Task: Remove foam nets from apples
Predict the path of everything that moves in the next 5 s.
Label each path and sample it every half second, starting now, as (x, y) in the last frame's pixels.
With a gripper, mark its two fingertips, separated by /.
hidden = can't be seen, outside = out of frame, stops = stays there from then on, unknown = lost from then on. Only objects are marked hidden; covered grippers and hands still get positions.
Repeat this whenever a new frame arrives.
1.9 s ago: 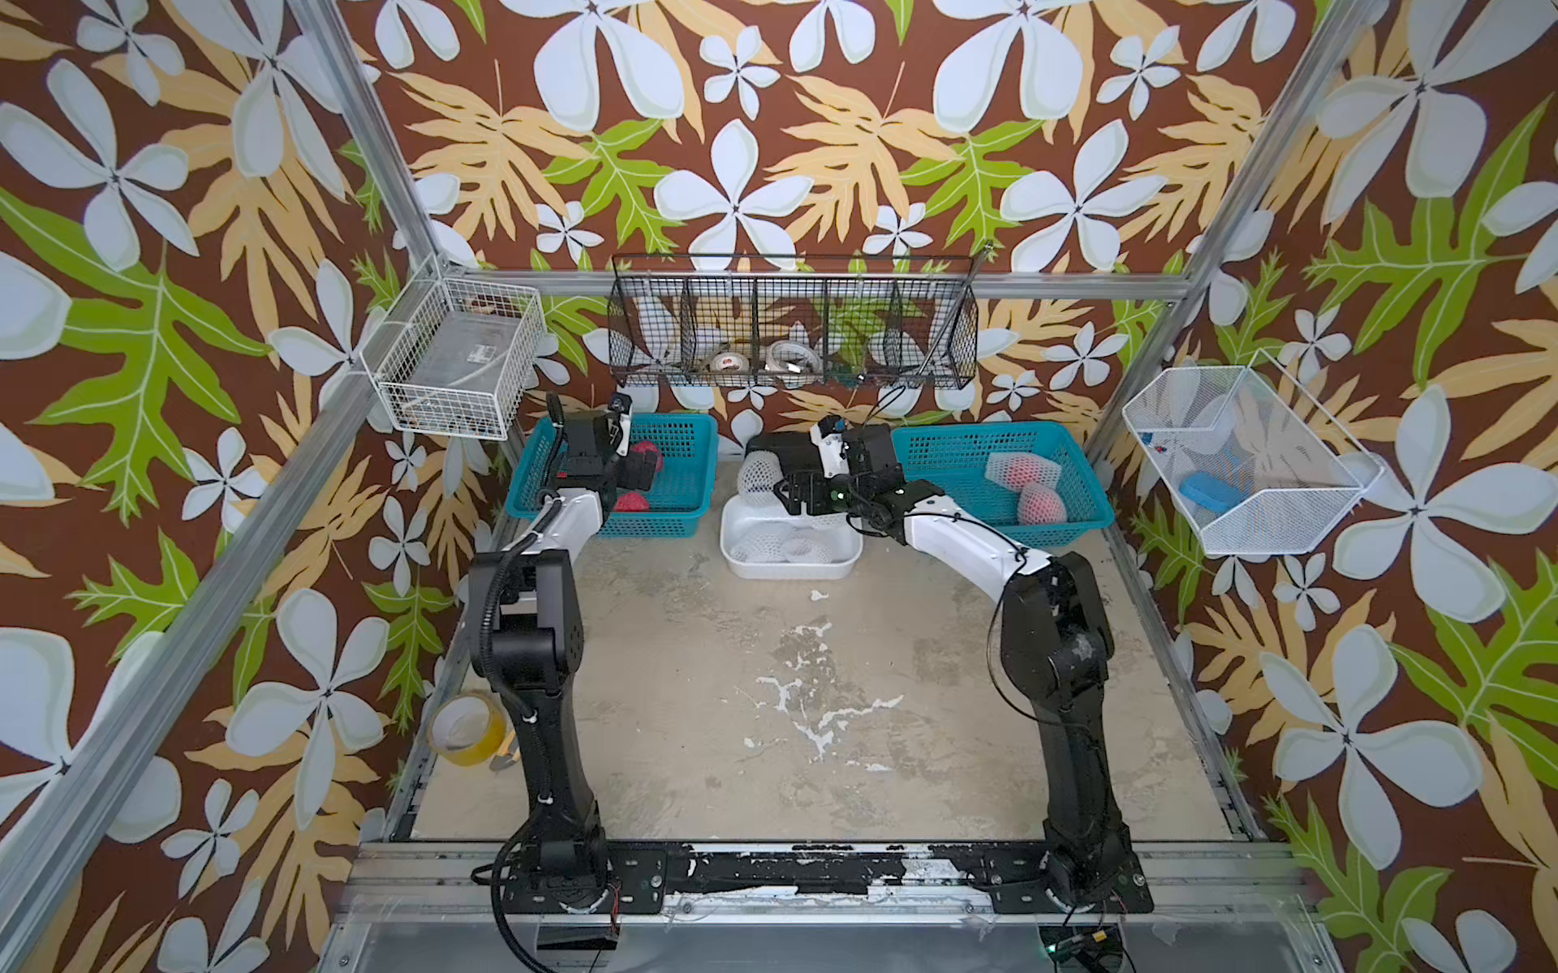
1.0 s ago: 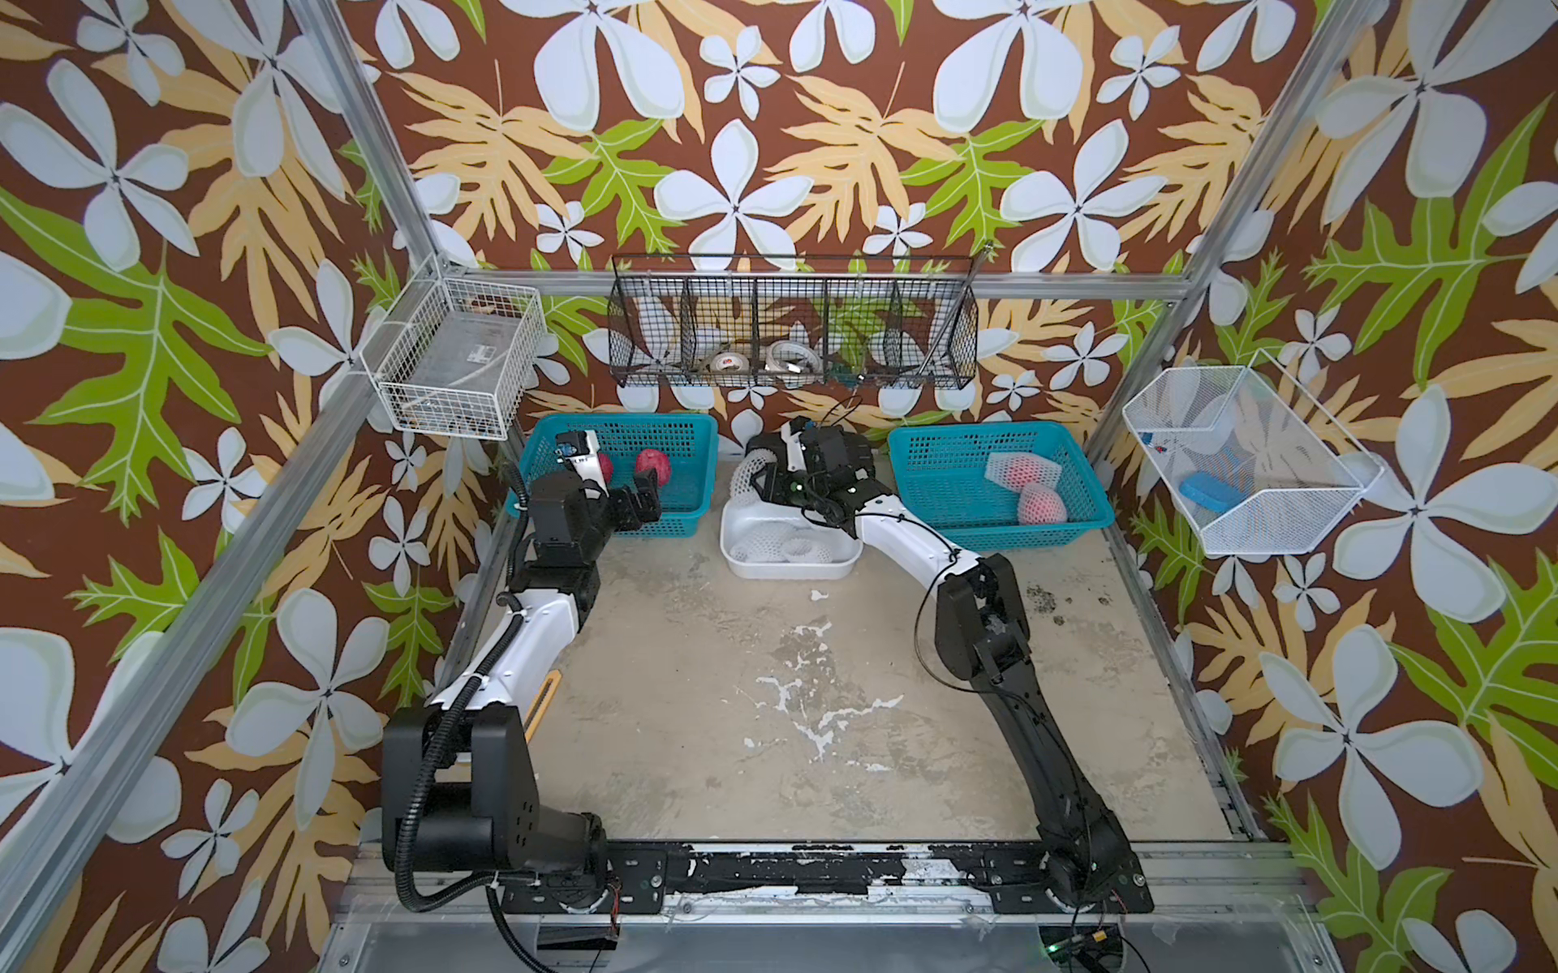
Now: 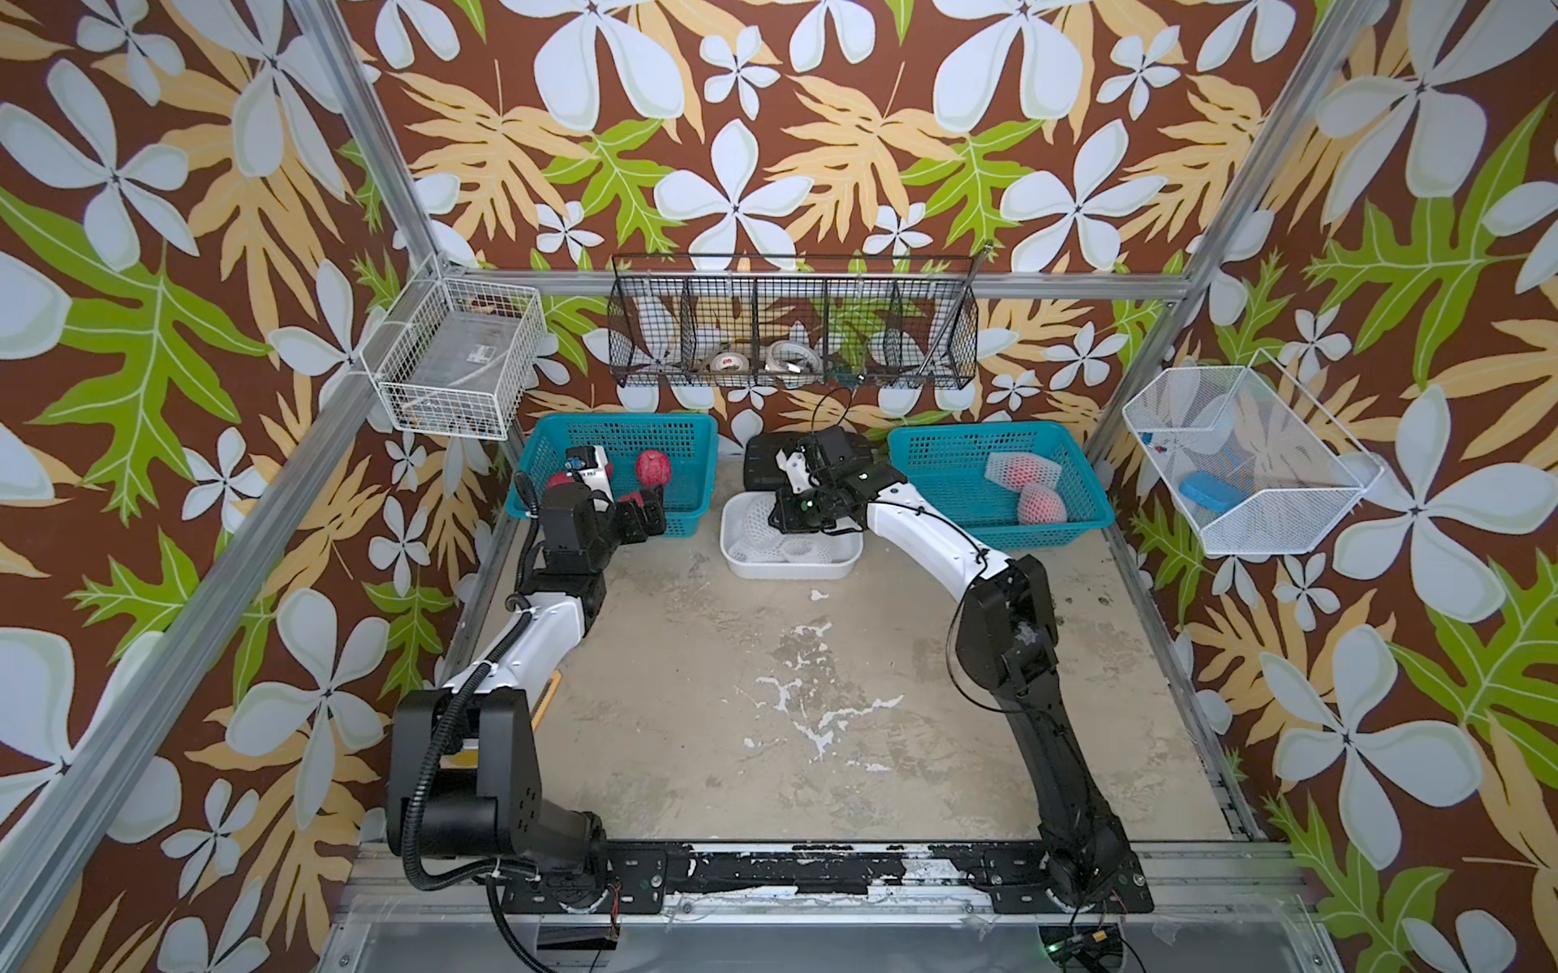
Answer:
white foam net: (774, 518) (780, 526) (794, 523) (813, 516) (833, 508) stops
white foam net: (1042, 506) (1042, 506) (1042, 506) (1042, 506) hidden (1042, 506) (1042, 506) (1040, 506) (1028, 502) (989, 513) (910, 548)
red apple: (1042, 506) (1042, 506) (1042, 506) (1042, 506) hidden (1042, 506) (1042, 506) (1040, 506) (1028, 503) (989, 516) (912, 554)
robot's left gripper: (604, 495)/(661, 487) (604, 501)/(661, 493) (603, 503)/(659, 494) (601, 500)/(658, 491) (695, 442)/(752, 443) (836, 498)/(890, 527) (831, 518)/(883, 549) (830, 518)/(881, 550) (829, 517)/(881, 549) (827, 517)/(880, 547) (787, 549)/(842, 575)
robot's right gripper: (768, 521)/(776, 521) (767, 549)/(779, 548) (761, 510)/(786, 507) (782, 497)/(817, 489) (912, 455)/(974, 456) (991, 460)/(1047, 470) (1004, 473)/(1060, 478) (1009, 498)/(1064, 500) (997, 503)/(1034, 506) (1001, 469)/(1037, 474) (937, 479)/(972, 479)

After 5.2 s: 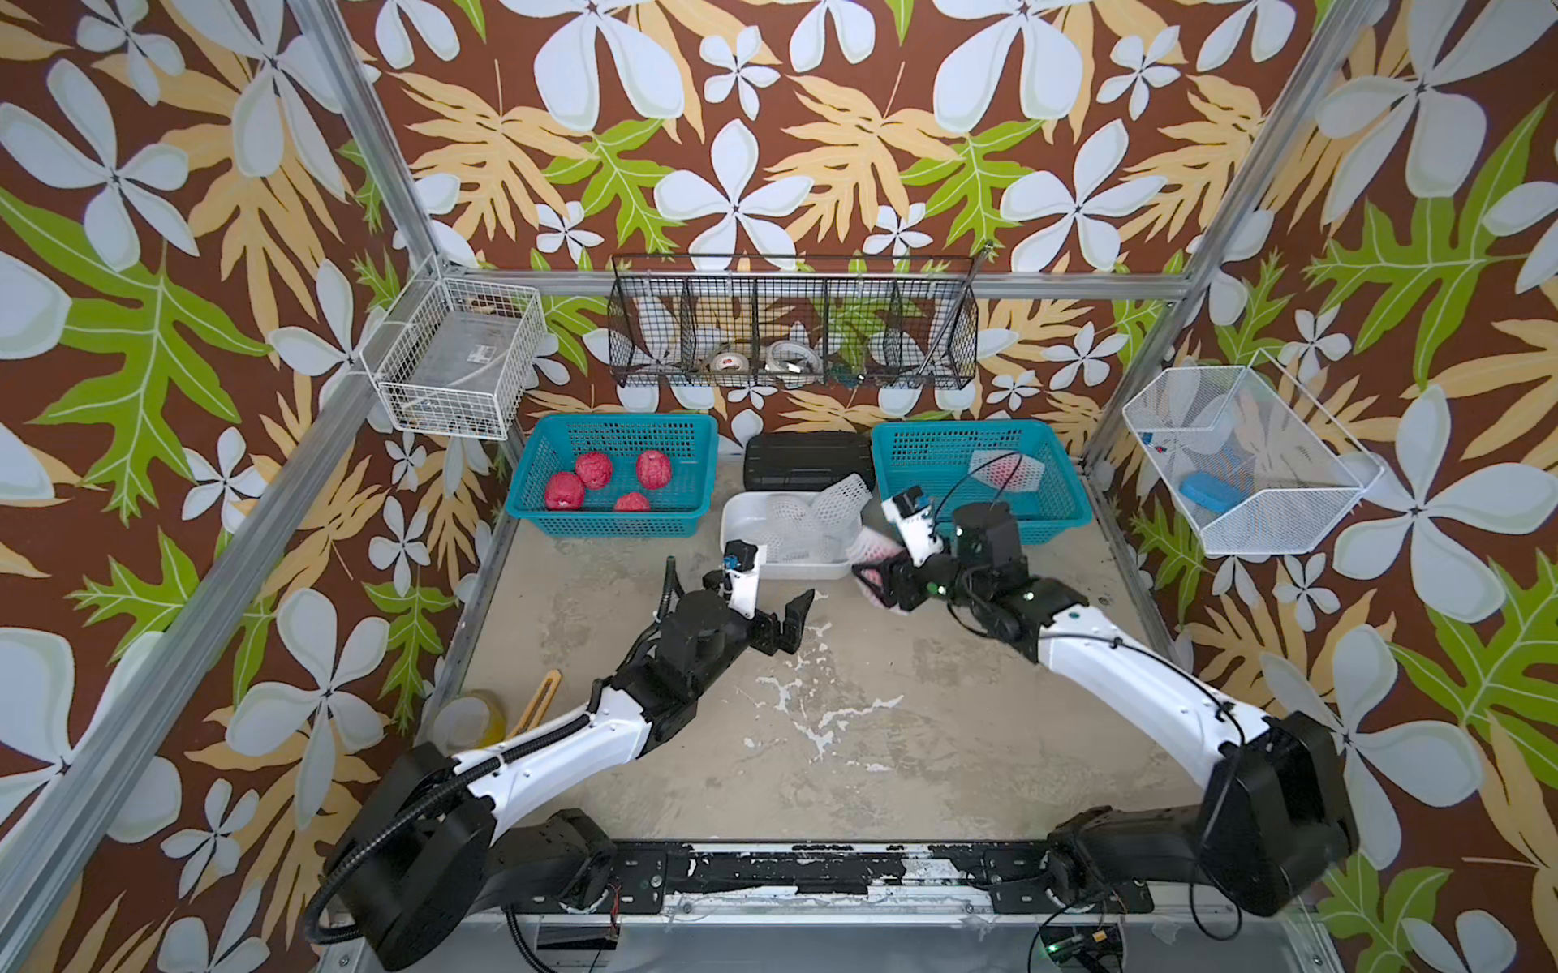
white foam net: (879, 562) (859, 597) (839, 631) (827, 652) (825, 652) (823, 652) (824, 651) (826, 647) (833, 636) stops
red apple: (881, 569) (862, 602) (842, 635) (829, 655) (828, 657) (828, 657) (827, 655) (826, 650) (830, 639) stops
robot's left gripper: (753, 569)/(811, 593) (699, 596)/(759, 607) stops
robot's right gripper: (856, 569)/(885, 551) (814, 643)/(840, 617) (806, 658)/(840, 632) (798, 636)/(844, 602) (860, 664)/(901, 657) (846, 669)/(879, 669) (843, 666)/(865, 666) (847, 659)/(858, 658) (849, 652)/(852, 652) (852, 624)/(853, 624) (852, 639)/(854, 638)

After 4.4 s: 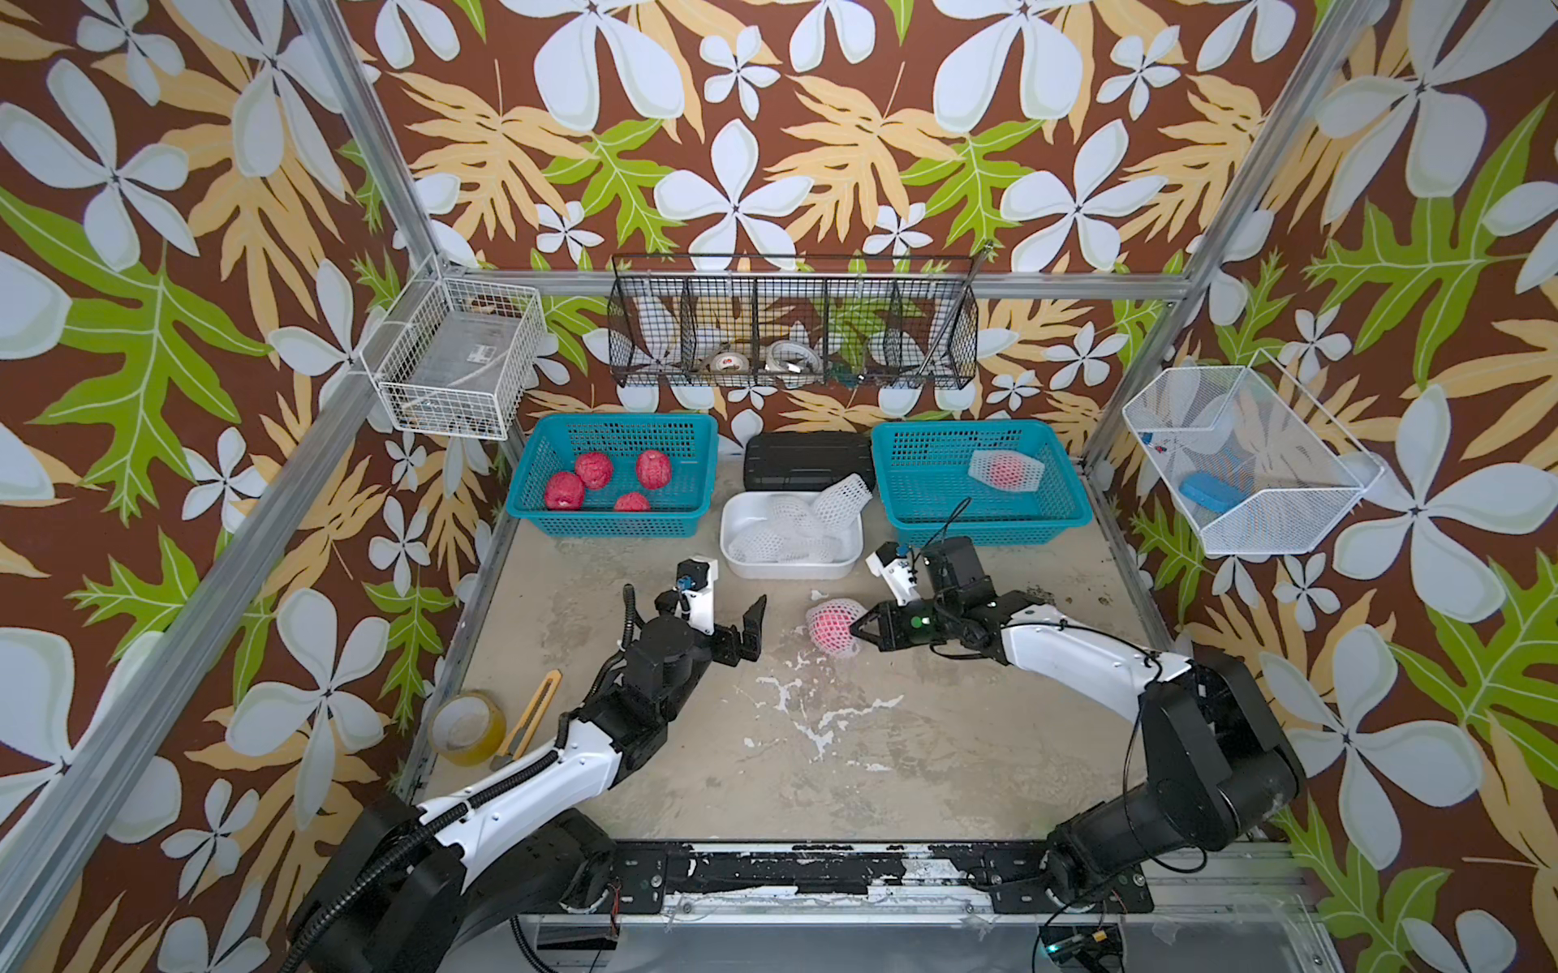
white foam net: (837, 628) (830, 634) (823, 640) (808, 628) (784, 574) (750, 484) (769, 528) (767, 526) (760, 519) (763, 523) (760, 538)
red apple: (833, 630) (824, 636) (815, 642) (789, 637) stops
robot's right gripper: (851, 631)/(853, 631) (859, 638)/(861, 637) (842, 637)/(843, 636) (837, 625)/(839, 624) (804, 577)/(805, 576) (769, 495)/(771, 495) (781, 541)/(783, 541) (773, 523)/(786, 518) (770, 522)/(800, 508) (790, 531)/(824, 514) (774, 484)/(802, 474)

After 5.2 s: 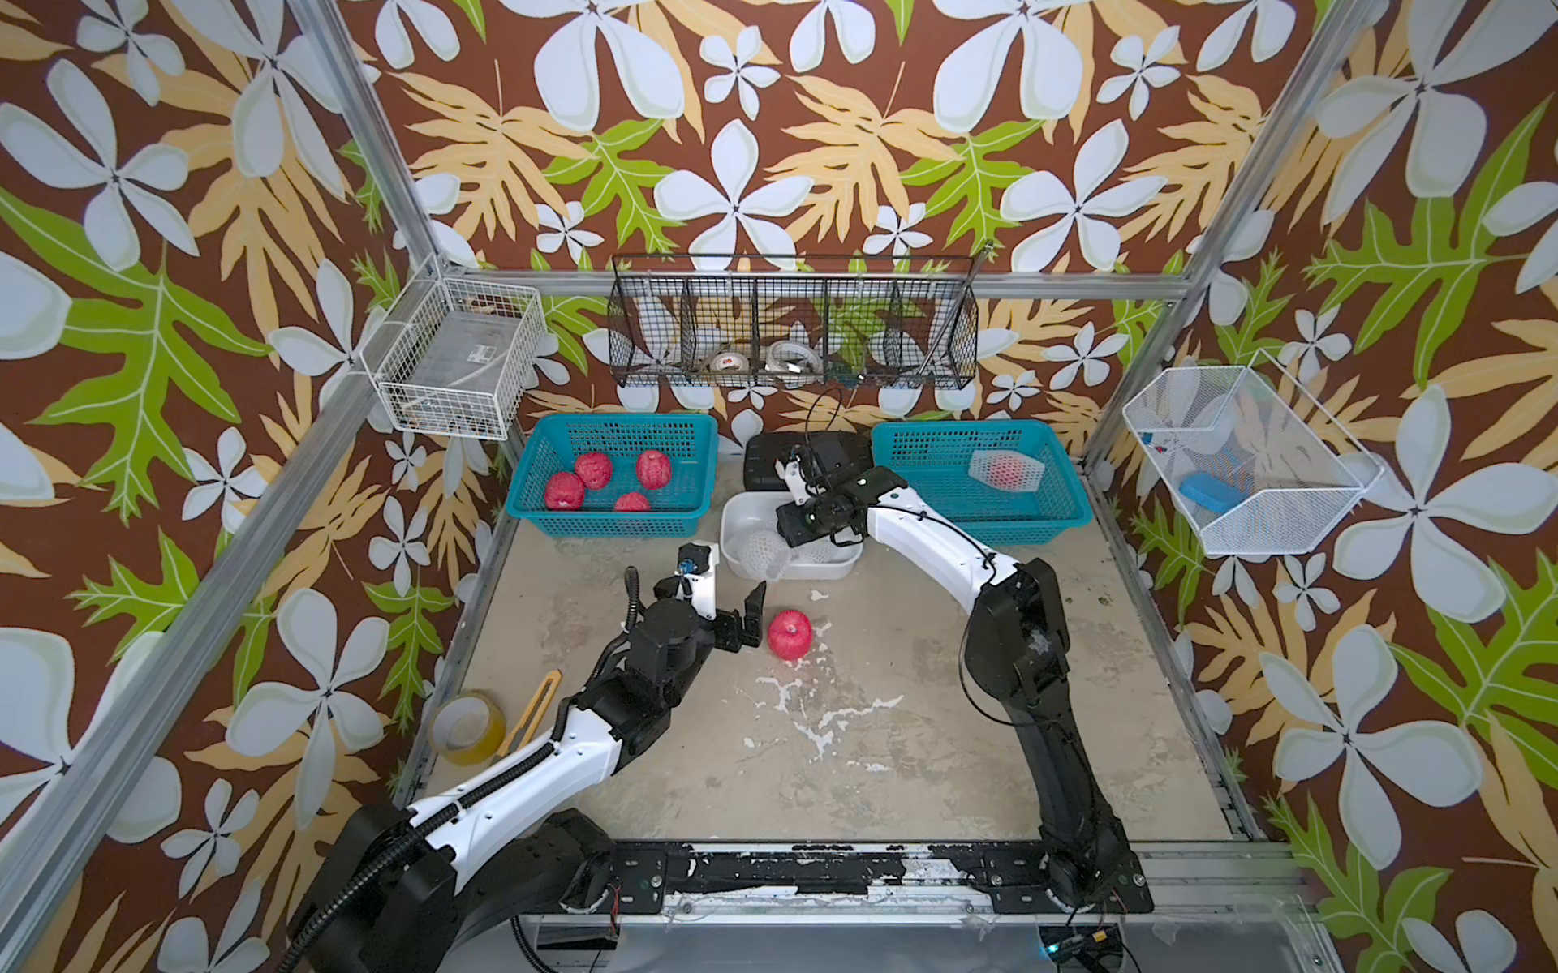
white foam net: (757, 550) (747, 564) hidden (706, 616) (708, 618) (708, 618) (708, 618) (708, 618) (708, 618) (709, 619) (713, 605)
red apple: (789, 635) (789, 635) (791, 630) (794, 632) (789, 613) (737, 524) (645, 469) hidden hidden hidden (648, 484)
robot's left gripper: (700, 571)/(763, 584) (714, 570)/(775, 585) (760, 626)/(816, 648) (768, 621)/(822, 645) (779, 621)/(816, 637) (703, 512)/(747, 519) (601, 447)/(642, 447) (627, 467)/(663, 470) (624, 465)/(676, 469) (661, 556)/(717, 549) (680, 636)/(726, 628)
robot's right gripper: (779, 529)/(804, 520) (774, 488)/(803, 479) (832, 563)/(864, 549) (842, 609)/(881, 586) (864, 606)/(906, 587) (881, 606)/(924, 591) stops

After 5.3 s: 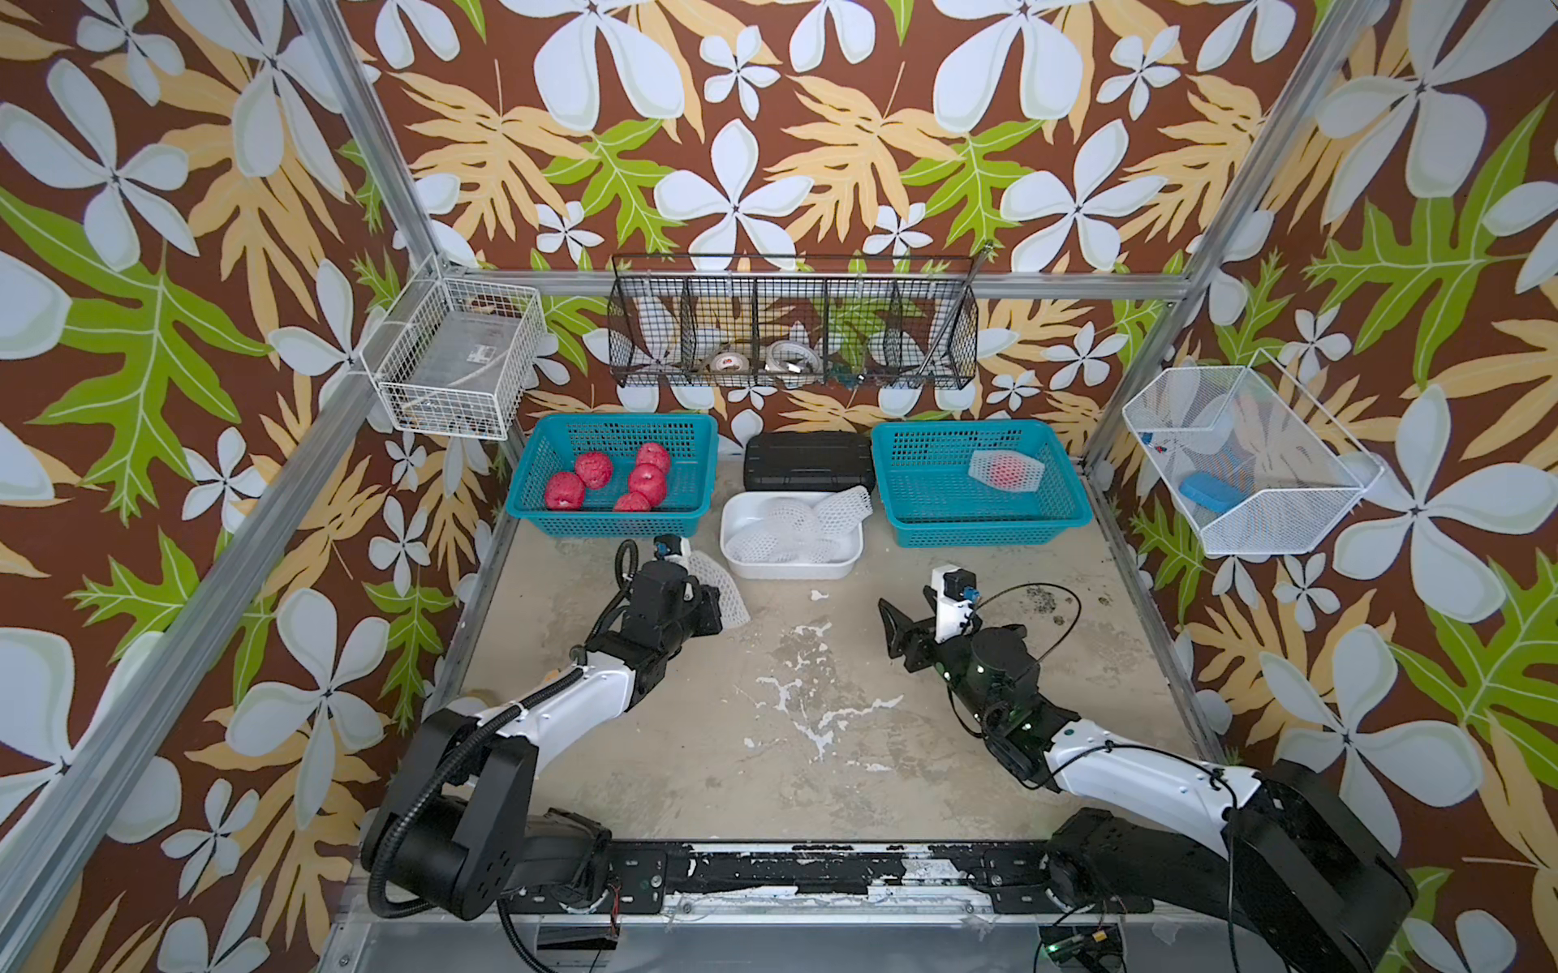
white foam net: (716, 589) (779, 467) (773, 523) (769, 529) (767, 520) stops
robot's left gripper: (703, 594)/(718, 592) (776, 471)/(789, 474) (761, 522)/(773, 526) (755, 527)/(772, 532) (740, 501)/(782, 513) (722, 506)/(778, 520) (710, 495)/(771, 508) (744, 548)/(802, 566) (776, 571)/(829, 597) stops
robot's right gripper: (881, 602)/(924, 590) (884, 599)/(927, 587) (886, 599)/(930, 587) (885, 598)/(929, 586) (885, 600)/(929, 589) (891, 597)/(936, 587) (901, 573)/(947, 564) (946, 452)/(995, 459) (962, 449)/(1011, 452) (990, 447)/(1039, 443) (985, 462)/(1027, 460)

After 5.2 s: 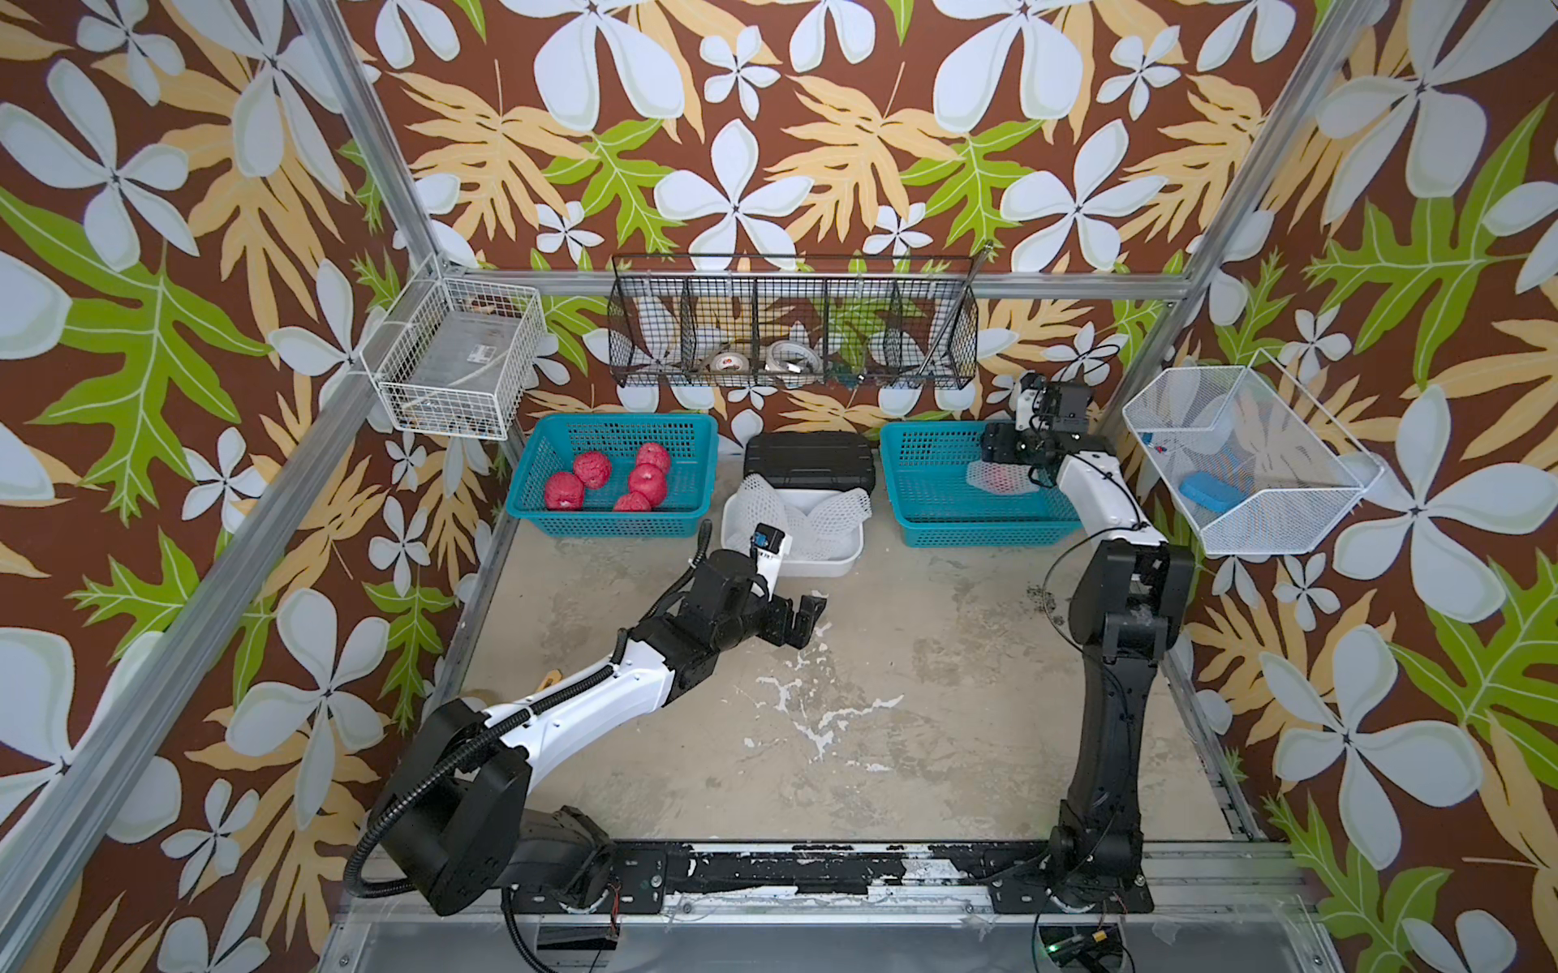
apple in foam net: (1003, 474) (1015, 477) (1018, 470) (1015, 465) (1007, 463) (1005, 453) (973, 474) (878, 591) (854, 661) (851, 668) (835, 664)
robot's left gripper: (771, 581)/(824, 604) (770, 582)/(824, 605) (776, 584)/(829, 607) (780, 583)/(832, 606) (779, 579)/(832, 602) (769, 580)/(823, 603) (744, 590)/(800, 612) (702, 607)/(761, 621) (697, 614)/(756, 622) stops
robot's right gripper: (982, 439)/(1023, 441) (986, 440)/(1034, 437) (979, 472)/(1025, 454) (990, 472)/(1021, 458) (981, 472)/(1007, 460) (984, 453)/(1011, 444) (968, 449)/(999, 443) (850, 610)/(877, 596) (833, 673)/(860, 658) (818, 659)/(860, 633) (838, 675)/(878, 645)

